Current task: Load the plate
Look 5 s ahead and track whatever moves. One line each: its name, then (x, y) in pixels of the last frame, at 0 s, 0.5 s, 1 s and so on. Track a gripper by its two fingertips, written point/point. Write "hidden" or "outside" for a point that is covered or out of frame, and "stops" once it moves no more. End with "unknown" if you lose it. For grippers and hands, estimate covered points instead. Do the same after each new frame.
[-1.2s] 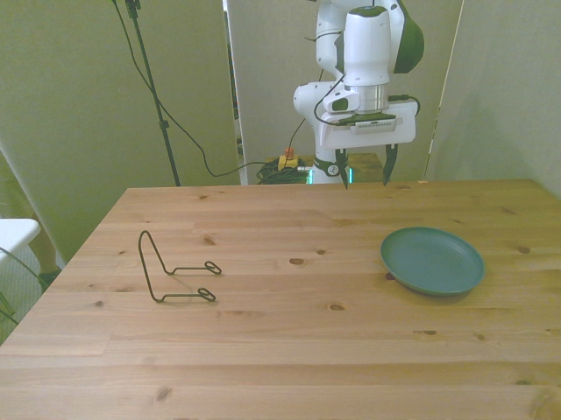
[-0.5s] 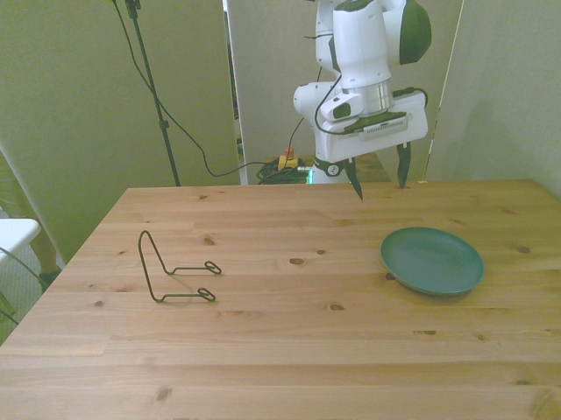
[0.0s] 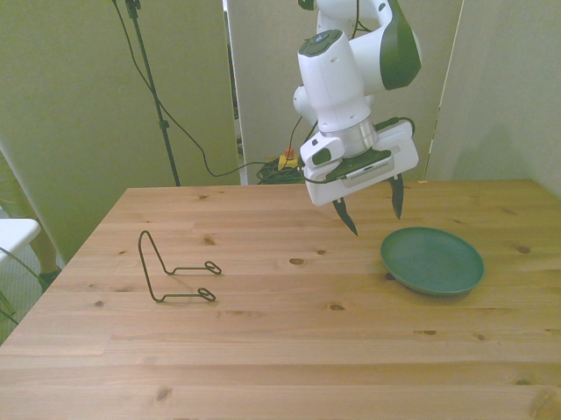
green plate: (432, 261) (432, 261) (432, 261) (432, 261) (432, 261) (432, 261) (431, 260) (428, 249) (383, 215) (316, 200) (247, 194)
robot gripper: (357, 235)/(399, 219) (357, 254)/(396, 232) (369, 267)/(409, 244) (371, 277)/(411, 255) (375, 279)/(408, 260) (382, 278)/(399, 266) (386, 276)/(391, 272) (384, 259)/(388, 255) (339, 209)/(344, 205) (275, 181)/(280, 178) (212, 163)/(216, 163)

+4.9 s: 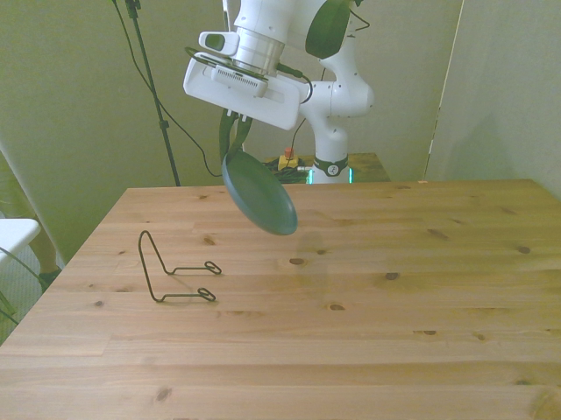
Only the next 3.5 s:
green plate: (259, 192) (199, 198) (156, 198) (151, 210) (152, 223) (157, 239) (165, 249) (168, 249)
robot gripper: (223, 164)/(227, 163) (167, 161)/(171, 162) (126, 154)/(130, 157) (121, 165)/(125, 168) (122, 179)/(126, 181) (126, 196)/(131, 197) (132, 209)/(137, 210) (134, 209)/(140, 213)

